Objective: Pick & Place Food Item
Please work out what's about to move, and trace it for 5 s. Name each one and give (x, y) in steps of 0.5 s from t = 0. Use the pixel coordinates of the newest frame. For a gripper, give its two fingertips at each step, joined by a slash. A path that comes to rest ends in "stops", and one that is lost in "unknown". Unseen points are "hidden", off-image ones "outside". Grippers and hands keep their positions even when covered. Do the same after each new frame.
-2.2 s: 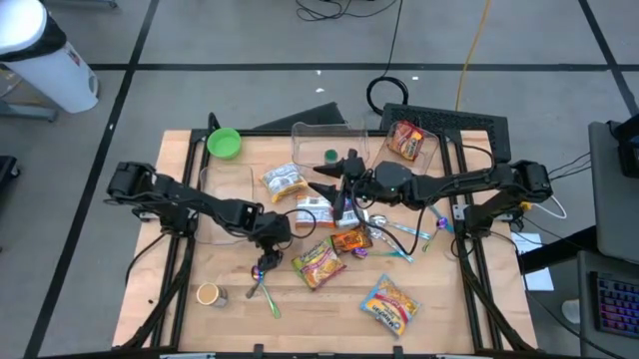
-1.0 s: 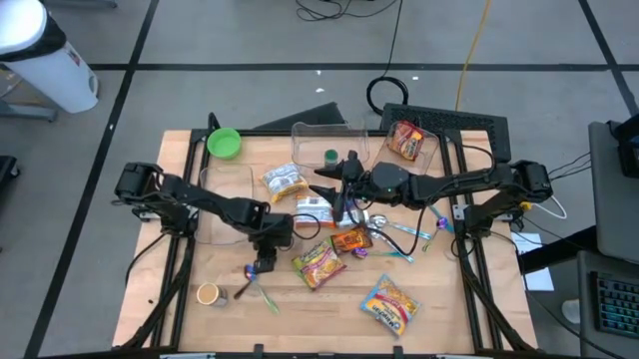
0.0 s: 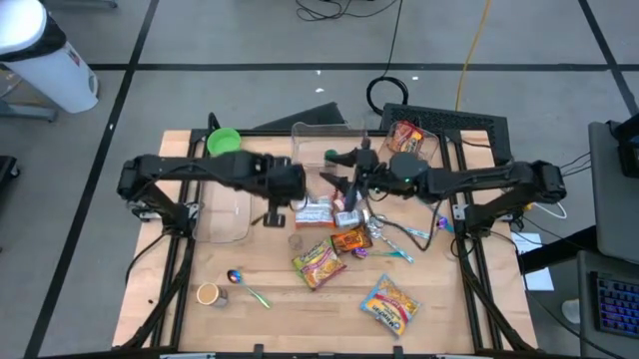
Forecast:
black spoon: (273, 208) (292, 196) (302, 199) (301, 197) (307, 197) (310, 196) (310, 195) (313, 191) (321, 174) (327, 162) (327, 161)
robot's left gripper: (291, 196)/(291, 197) (311, 175)/(311, 176) (317, 178)/(317, 179) (313, 176)/(313, 176) (321, 176)/(321, 176) (322, 175)/(322, 176) (323, 170)/(322, 177) (326, 157)/(325, 176) (298, 132)/(302, 150) (315, 151)/(318, 169) (323, 158)/(325, 174)
robot's right gripper: (322, 173)/(327, 159) (327, 179)/(331, 166) (319, 185)/(322, 172) (319, 186)/(321, 173) (319, 187)/(321, 174) (319, 184)/(320, 177) (320, 180)/(320, 180) (320, 178)/(320, 178) (332, 156)/(332, 156) (338, 145)/(338, 145) (338, 145)/(338, 145)

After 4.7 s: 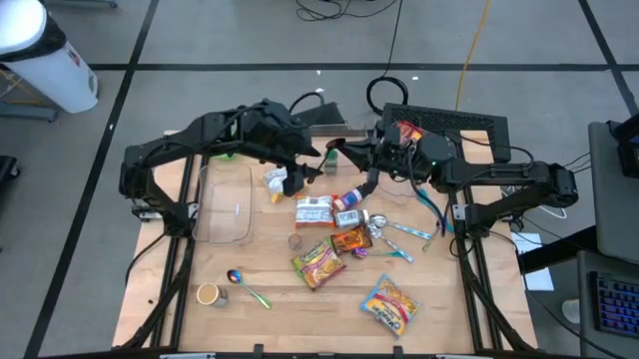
black spoon: (327, 161) (327, 161) (328, 160) (324, 151) (291, 124) (224, 128) (218, 159) (226, 191) (232, 207) (236, 207) (242, 204)
robot's left gripper: (321, 155)/(323, 173) (324, 160)/(325, 171) (325, 164)/(325, 165) (326, 161)/(326, 161) (291, 124)/(291, 124) (227, 136)/(227, 136) (217, 162)/(217, 162) (237, 195)/(237, 195) (236, 207)/(237, 207) (241, 203)/(241, 203) (244, 207)/(244, 207)
robot's right gripper: (338, 145)/(338, 145) (338, 145)/(338, 145) (338, 145)/(338, 145) (345, 139)/(347, 133) (387, 127)/(390, 114) (378, 142)/(382, 131) (373, 156)/(373, 147) (373, 156)/(373, 148) (371, 159)/(372, 151) stops

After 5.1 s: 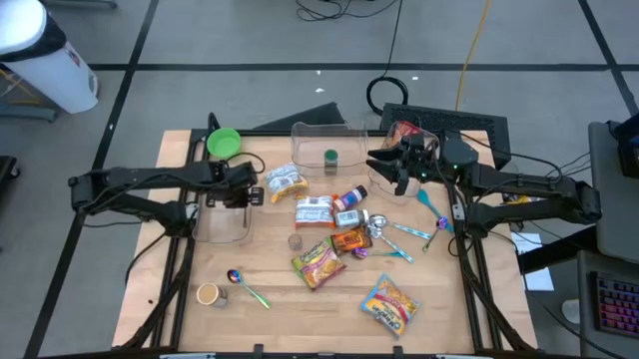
robot's left gripper: (246, 206)/(246, 206) (245, 210)/(245, 210) (244, 209)/(245, 209) (243, 209)/(246, 209) (244, 209)/(247, 209) (236, 201)/(238, 201) (265, 147)/(265, 148) (311, 206)/(311, 208) (315, 231)/(315, 233) (269, 195)/(271, 198) (272, 192)/(275, 193)
robot's right gripper: (367, 161)/(368, 153) (366, 163)/(368, 155) (366, 163)/(368, 155) (366, 163)/(368, 155) (366, 163)/(368, 155) (366, 163)/(368, 155) (366, 162)/(368, 155) (366, 164)/(367, 158) (361, 169)/(363, 163) (355, 185)/(356, 179) (355, 187)/(355, 180)

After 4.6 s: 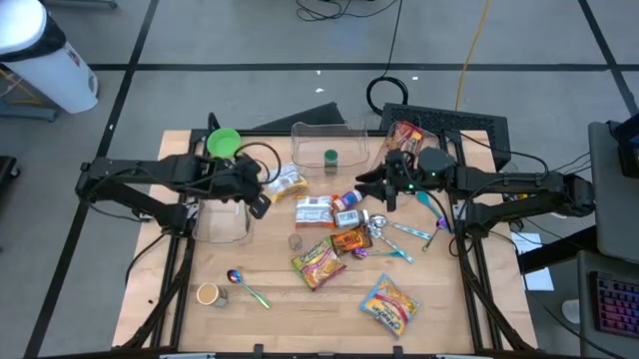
yellow and white snack bag: (284, 182) (284, 182) (284, 182) (284, 182) (284, 182) (284, 182) (283, 182) (282, 182) (291, 186) (300, 190) (310, 194)
robot's left gripper: (263, 187)/(265, 189) (277, 193)/(282, 196) (276, 200)/(285, 207) (276, 196)/(283, 205) (272, 200)/(279, 207) (270, 192)/(276, 200) (270, 196)/(276, 203) (270, 201)/(271, 202) (278, 201)/(278, 201) (288, 197)/(288, 197) (303, 200)/(303, 200)

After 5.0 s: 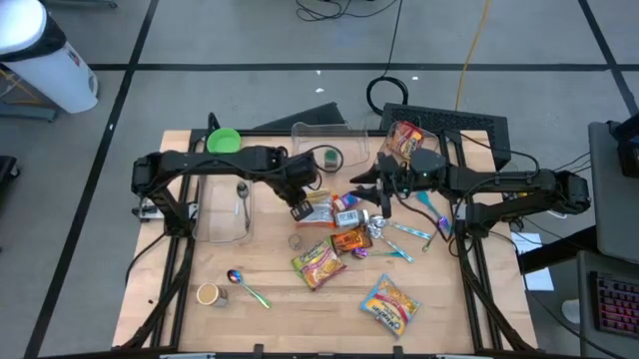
yellow and white snack bag: (310, 194) (316, 191) (322, 187) (328, 184) (333, 185) (333, 184) (334, 184) (335, 180) (346, 185) (358, 196) (353, 193)
robot's left gripper: (303, 200)/(303, 200) (315, 191)/(315, 191) (323, 180)/(323, 180) (326, 181)/(326, 181) (327, 186)/(327, 186) (331, 185)/(331, 185) (331, 185)/(331, 185) (328, 172)/(330, 176) (327, 168)/(331, 180) (329, 167)/(333, 180) (345, 161)/(348, 174)
robot's right gripper: (350, 193)/(350, 183) (351, 201)/(352, 185) (352, 193)/(355, 177) (353, 184)/(358, 169) (354, 181)/(359, 166) (354, 181)/(357, 171) (354, 181)/(354, 180) (354, 181)/(354, 181) (356, 186)/(356, 186) (364, 188)/(364, 188) (358, 180)/(358, 180)

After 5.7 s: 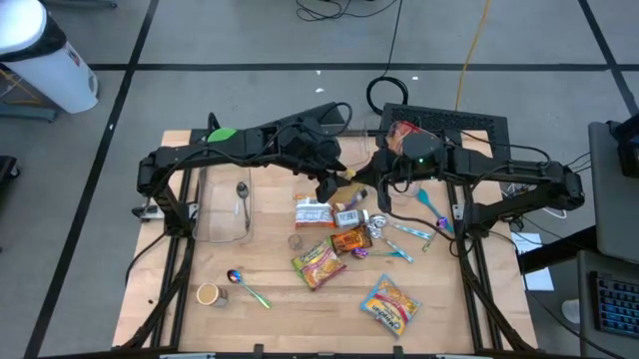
yellow and white snack bag: (346, 188) (346, 188) (346, 188) (346, 188) (349, 188) (352, 187) (354, 186) (355, 187) stops
robot's left gripper: (346, 169)/(350, 182) (346, 172)/(348, 179) (347, 175)/(347, 176) (347, 176)/(347, 176) (349, 178)/(349, 178) (354, 176)/(354, 176) (354, 175)/(354, 175) (354, 175)/(354, 176) (354, 175)/(354, 175) (352, 167)/(353, 170) (349, 146)/(352, 156)
robot's right gripper: (349, 178)/(349, 178) (349, 178)/(349, 178) (349, 179)/(349, 179) (353, 179)/(353, 175) (366, 183)/(364, 169) (362, 186)/(360, 172) (363, 185)/(363, 172) (363, 180)/(363, 176) (363, 179)/(363, 178) (363, 178)/(363, 178) (370, 177)/(370, 177)

